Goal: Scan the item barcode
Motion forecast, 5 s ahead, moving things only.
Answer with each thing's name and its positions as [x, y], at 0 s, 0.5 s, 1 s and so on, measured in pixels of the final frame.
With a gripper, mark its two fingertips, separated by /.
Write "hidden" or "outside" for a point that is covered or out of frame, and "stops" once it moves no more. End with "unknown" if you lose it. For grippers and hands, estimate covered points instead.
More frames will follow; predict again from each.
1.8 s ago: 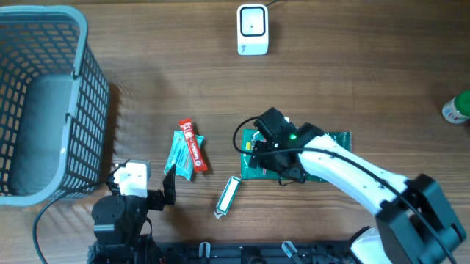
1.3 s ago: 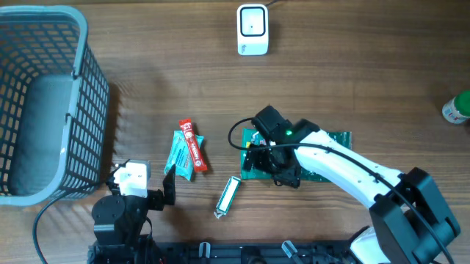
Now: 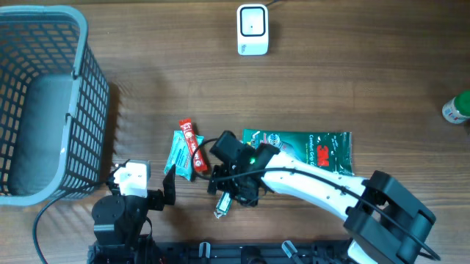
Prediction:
small green and white box: [228, 197] [228, 197] [226, 153] [218, 157] [212, 159] [218, 153] [223, 147] [228, 107] [235, 57] [249, 9] [264, 19]
robot's right gripper: [211, 192]/[237, 201] [218, 202]/[228, 207] [223, 160]/[224, 160] [206, 172]/[207, 170] [210, 179]/[210, 178] [216, 163]/[215, 160] [212, 152]/[211, 150] [211, 137]/[210, 134] [227, 70]/[228, 70] [244, 10]/[246, 11] [246, 39]/[248, 40]

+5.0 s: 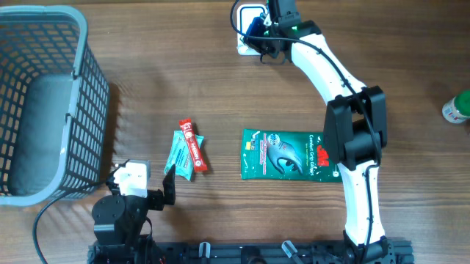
small green and white box: [264, 19] [353, 52] [427, 82] [435, 87] hidden hidden [435, 87] stops
robot's right gripper: [246, 39]/[248, 40] [298, 58]/[300, 59] [412, 68]/[437, 91] [384, 18]/[415, 39] [357, 72]/[401, 84] [320, 101]/[354, 113] [226, 126]/[252, 125] [189, 149]/[205, 150] [184, 140]/[200, 141] [191, 148]/[196, 149] [200, 152]/[201, 152]

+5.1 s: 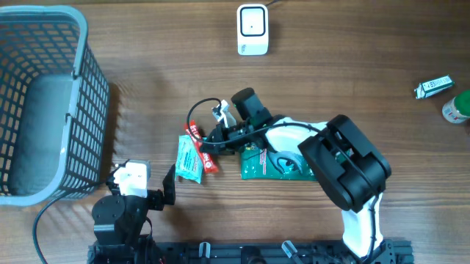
red Nescafe stick sachet: [201, 147] [213, 150] [220, 152] [222, 153] [225, 156] [232, 125] [225, 175] [225, 197] [226, 142] [227, 71] [251, 33]
light teal wipes packet: [189, 159] [197, 159] [201, 158] stops
robot's right gripper: [201, 150]/[203, 151] [220, 150]/[225, 151] [221, 152]/[234, 152] [215, 157]/[224, 154] [216, 160]/[216, 160] [237, 120]/[238, 120] [215, 168]/[215, 168] [217, 191]/[217, 191] [197, 166]/[197, 165] [227, 59]/[227, 59] [224, 14]/[224, 14]

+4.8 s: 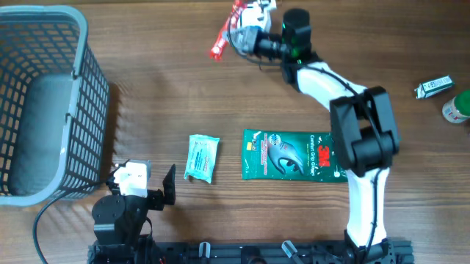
red Nescafe stick sachet: [227, 29] [288, 39] [350, 49] [393, 60] [400, 64] stops
light teal wipes packet: [201, 158] [201, 158] [201, 158] [201, 158] [201, 158] [201, 158] [242, 135] [309, 95] [312, 56] [300, 18] [267, 15]
robot's right gripper: [222, 31]/[222, 31] [234, 32]/[234, 32] [295, 37]/[295, 37] [381, 42]/[401, 60] [291, 78]/[326, 87] [197, 146]/[224, 148] [201, 162]/[202, 162] [308, 114]/[309, 114] [332, 29]/[334, 30] outside outside

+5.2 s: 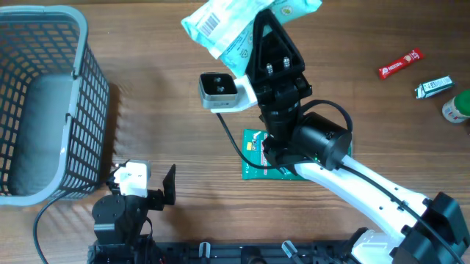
light teal wipes packet: [248, 23] [252, 62] [250, 41] [248, 21] [334, 53] [421, 85] hidden [413, 66] stops
green 3M gloves pack: [298, 155] [298, 155] [298, 155] [298, 155] [298, 155] [298, 155] [298, 155] [298, 155] [289, 145] [282, 140] [278, 142]
robot's right gripper: [262, 12]/[263, 14] [255, 68]/[256, 67] [253, 34]/[254, 34] [248, 24]/[249, 25] [282, 42]/[282, 42] [413, 56]/[439, 73] [326, 52]/[361, 67] [279, 147]/[312, 162] [289, 146]/[294, 155] [273, 125]/[297, 149] [279, 140]/[294, 169]

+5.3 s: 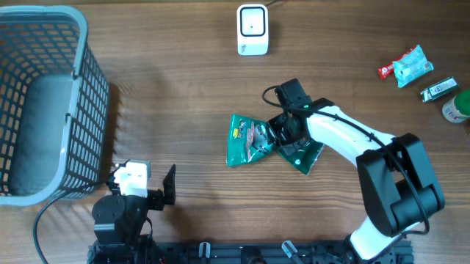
green 3M gloves pack: [275, 143] [263, 104] [262, 141] [259, 141] [232, 110] [251, 130] [251, 130] [252, 130] [262, 153] [272, 165] [270, 150]
robot's right gripper: [272, 143]/[272, 144] [254, 109]/[255, 108] [237, 148]/[236, 147] [235, 147]/[235, 145] [231, 113]/[231, 112] [260, 116]/[293, 124] [240, 139]/[269, 153] [246, 139]/[272, 156] [265, 159]/[265, 159] [260, 175]/[260, 176] [258, 142]/[284, 166]

